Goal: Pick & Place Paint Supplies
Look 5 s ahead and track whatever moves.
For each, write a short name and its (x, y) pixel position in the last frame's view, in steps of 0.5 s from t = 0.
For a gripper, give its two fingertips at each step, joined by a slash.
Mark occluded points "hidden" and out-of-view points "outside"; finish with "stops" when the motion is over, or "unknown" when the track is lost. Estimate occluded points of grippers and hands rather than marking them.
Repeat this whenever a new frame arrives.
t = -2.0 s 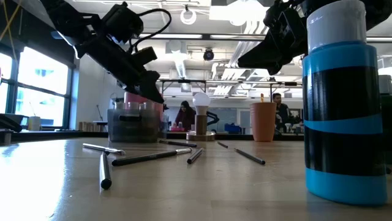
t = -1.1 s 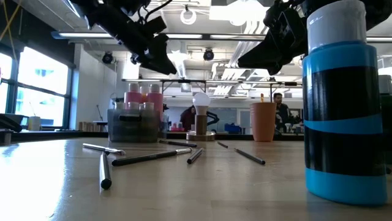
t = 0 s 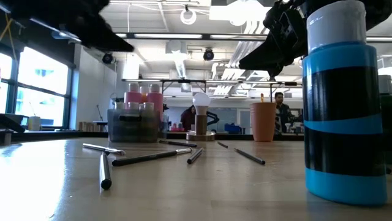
robot's left gripper: (133, 48)/(132, 47) (67, 33)/(67, 33) (51, 17)/(51, 17) (45, 34)/(45, 34) (30, 42)/(30, 42) (37, 53)/(36, 53) (55, 57)/(6, 44) (40, 50)/outside (48, 54)/outside (45, 67)/outside (22, 54)/outside

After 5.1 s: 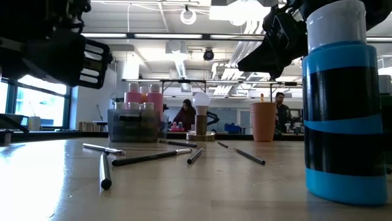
robot's left gripper: (1, 45)/outside (13, 35)/outside (41, 38)/outside (27, 47)/outside (20, 46)/outside (20, 45)/outside (10, 44)/outside (8, 59)/outside (12, 52)/outside (11, 52)/outside outside

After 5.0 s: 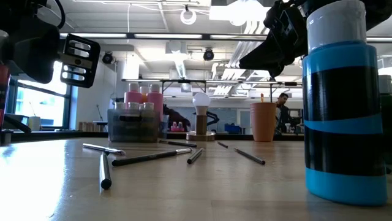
red paint bottle with black bands: (0, 102) (0, 102) (0, 102) (2, 102) (19, 92) (60, 56) (94, 53) (114, 63) (121, 82) (119, 96) (119, 103)
robot's left gripper: outside outside outside (22, 55)/outside (44, 51)/outside (90, 26)/(67, 13) (113, 29)/(110, 25) (124, 52)/(127, 50) (126, 77)/(130, 75) (126, 80)/(131, 78) (123, 82)/(128, 81)

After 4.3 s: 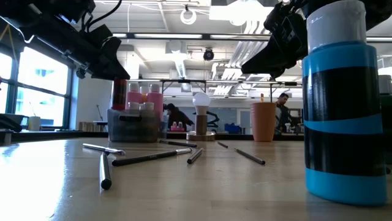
red paint bottle with black bands: (119, 93) (119, 100) (119, 107) (119, 115) (119, 121) stops
robot's left gripper: (125, 81)/(130, 79) (124, 80)/(128, 78) (125, 93)/(130, 92) (126, 98)/(131, 98) (126, 100)/(133, 99) (132, 76)/(137, 73) (131, 65)/(129, 56) (136, 31)/(127, 19) (129, 28)/(118, 18) (130, 51)/(123, 43) (130, 53)/(132, 50)
robot's right gripper: (243, 68)/(242, 71) (243, 68)/(242, 71) (243, 68)/(242, 71) (243, 68)/(242, 71) (243, 68)/(242, 71) (243, 68)/(242, 71) (243, 68)/(242, 71) (245, 69)/(244, 73) (258, 47)/(256, 52) (291, 24)/(288, 31) (277, 34)/(275, 39)

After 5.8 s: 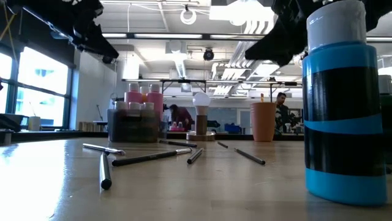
robot's left gripper: (119, 58)/(120, 57) (131, 72)/(132, 71) (138, 71)/(139, 70) (133, 77)/(133, 77) (130, 91)/(130, 91) (128, 101)/(128, 101) (131, 98)/(131, 98) (131, 103)/(131, 103) (137, 105)/(137, 105) (135, 105)/(135, 105) (133, 102)/(133, 102)
robot's right gripper: (247, 55)/(246, 58) (244, 64)/(244, 67) (241, 78)/(241, 80) (238, 79)/(239, 81) (240, 82)/(240, 84) stops

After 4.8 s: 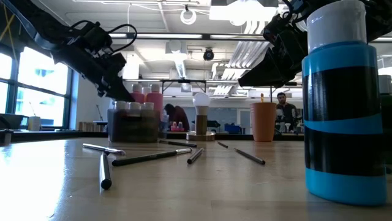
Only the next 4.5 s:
robot's left gripper: (134, 102)/(134, 102) (132, 103)/(132, 103) (134, 107)/(134, 107) (137, 109)/(137, 109) (142, 105)/(142, 105) (145, 97)/(145, 97) (139, 85)/(139, 85) (144, 79)/(144, 79) (142, 75)/(142, 75) (130, 73)/(130, 73)
robot's right gripper: (240, 82)/(240, 84) (240, 82)/(240, 84) (240, 82)/(240, 84) (240, 82)/(240, 84) (240, 82)/(240, 84) (240, 82)/(240, 84) (240, 82)/(240, 84) (240, 83)/(240, 85) (232, 65)/(232, 69) (200, 63)/(200, 65)

